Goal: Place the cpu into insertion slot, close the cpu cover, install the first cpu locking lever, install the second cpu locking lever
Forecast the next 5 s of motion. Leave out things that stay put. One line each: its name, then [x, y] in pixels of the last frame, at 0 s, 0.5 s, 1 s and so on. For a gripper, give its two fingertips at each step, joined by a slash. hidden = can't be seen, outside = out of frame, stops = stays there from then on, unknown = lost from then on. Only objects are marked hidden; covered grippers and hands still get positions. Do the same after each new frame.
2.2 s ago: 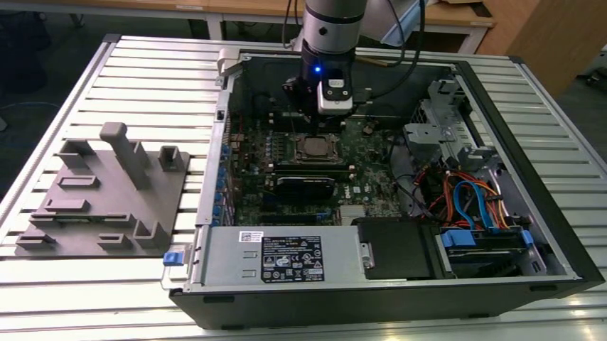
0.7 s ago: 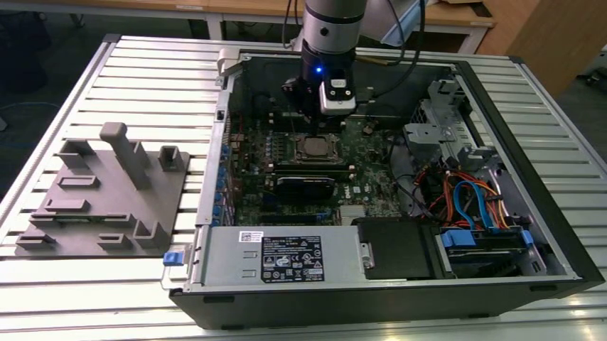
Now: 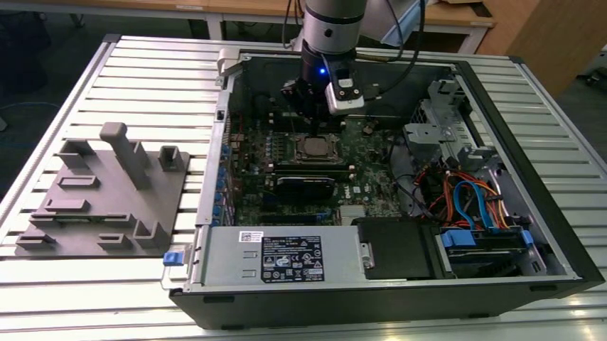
gripper: [313, 138]/[313, 138] [313, 138]/[313, 138] [313, 136]/[313, 136] [313, 135]/[313, 135] [313, 135]/[313, 135] [307, 135]/[307, 135] [298, 135]/[298, 135] stops

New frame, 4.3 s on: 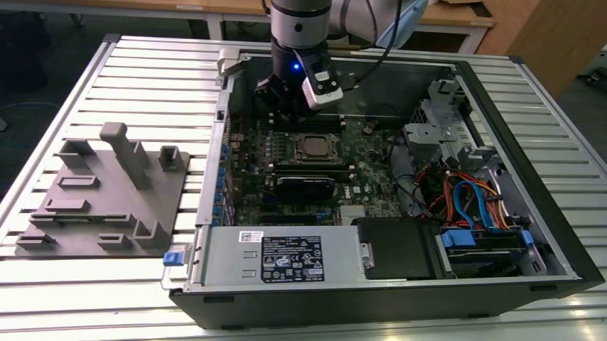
gripper: [293, 135]/[293, 135] [293, 135]/[293, 135] [293, 135]/[293, 135] [289, 135]/[289, 135] [286, 134]/[286, 134] [285, 132]/[285, 132] [284, 132]/[284, 132] [284, 132]/[284, 132] [283, 132]/[283, 132] [283, 129]/[283, 129] [283, 125]/[283, 125]

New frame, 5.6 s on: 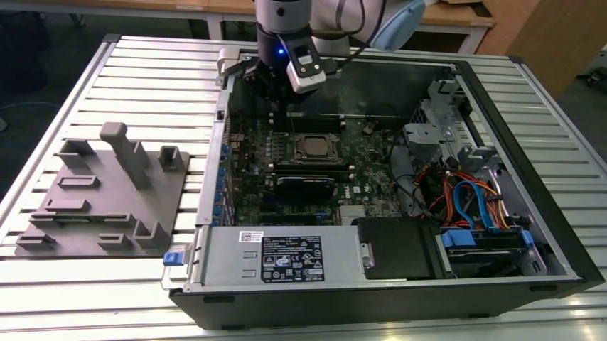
metal cpu locking lever: [291, 119] [291, 119] [291, 119] [291, 119] [292, 119] [294, 119] [302, 121] [312, 126] stops
gripper: [283, 122]/[283, 122] [283, 121]/[283, 121] [283, 120]/[283, 120] [284, 119]/[284, 119] [286, 119]/[286, 119] [290, 119]/[290, 119] [295, 119]/[295, 119] stops

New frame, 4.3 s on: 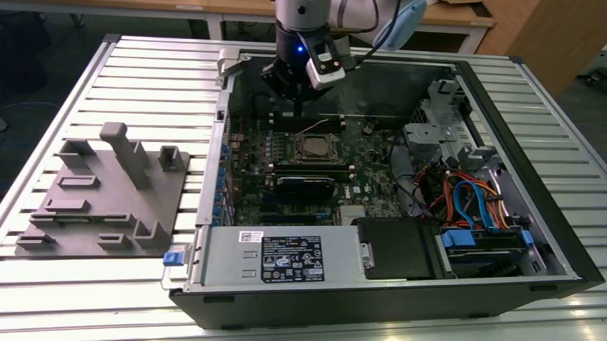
gripper: [297, 119]/[297, 119] [298, 119]/[297, 119] [298, 119]/[297, 119] [298, 119]/[298, 119] [298, 118]/[298, 118] [298, 119]/[298, 119] [299, 120]/[299, 120] [303, 122]/[303, 122] [306, 125]/[306, 125] stops

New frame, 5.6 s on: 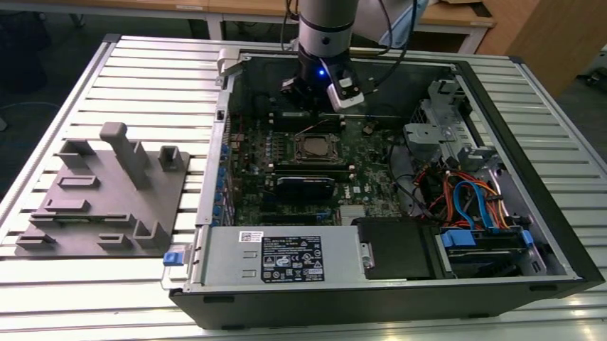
gripper: [313, 127]/[313, 127] [315, 127]/[315, 127] [317, 127]/[317, 127] [320, 128]/[320, 128] [321, 130]/[321, 130] [322, 131]/[322, 131] stops

